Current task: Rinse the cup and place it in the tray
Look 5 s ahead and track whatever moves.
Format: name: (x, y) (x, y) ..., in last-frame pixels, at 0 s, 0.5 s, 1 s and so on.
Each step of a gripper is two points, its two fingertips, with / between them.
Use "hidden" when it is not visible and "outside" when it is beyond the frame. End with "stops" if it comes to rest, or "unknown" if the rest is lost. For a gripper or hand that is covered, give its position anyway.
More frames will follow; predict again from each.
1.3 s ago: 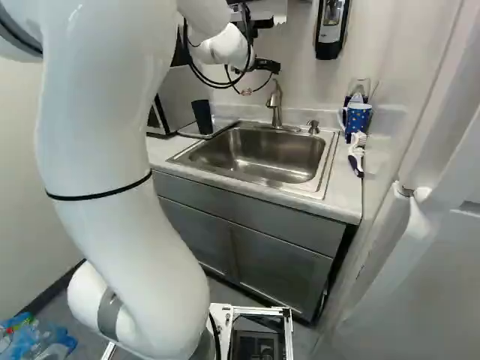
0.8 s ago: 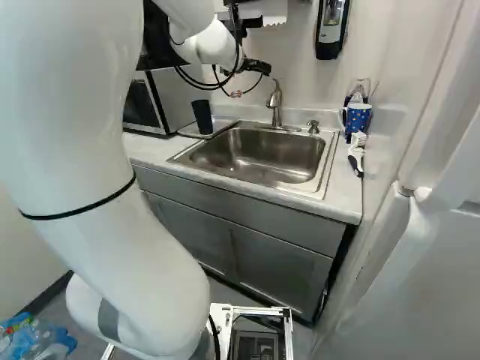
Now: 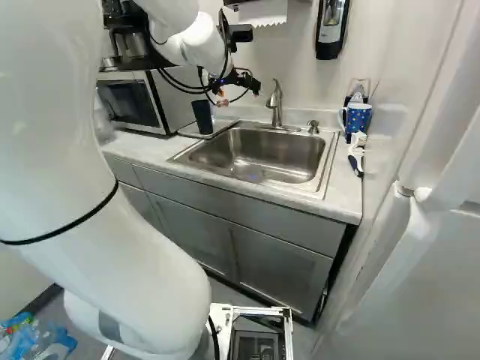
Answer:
black two-finger robot gripper: (221, 93)/(257, 95) (219, 100)/(258, 103) (218, 107)/(260, 111) (217, 114)/(262, 119) (219, 115)/(265, 121) stops

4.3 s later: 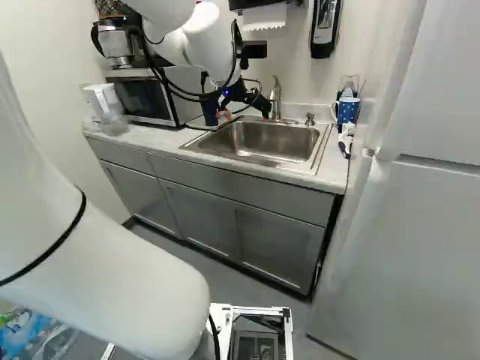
black two-finger robot gripper: (219, 115)/(265, 121) (219, 115)/(265, 120) (219, 115)/(265, 120) (219, 115)/(266, 120) (220, 117)/(266, 122) (220, 123)/(264, 128) (220, 130)/(261, 134) (216, 138)/(256, 142) (209, 147)/(251, 152) (203, 155)/(245, 163) (199, 162)/(242, 170)

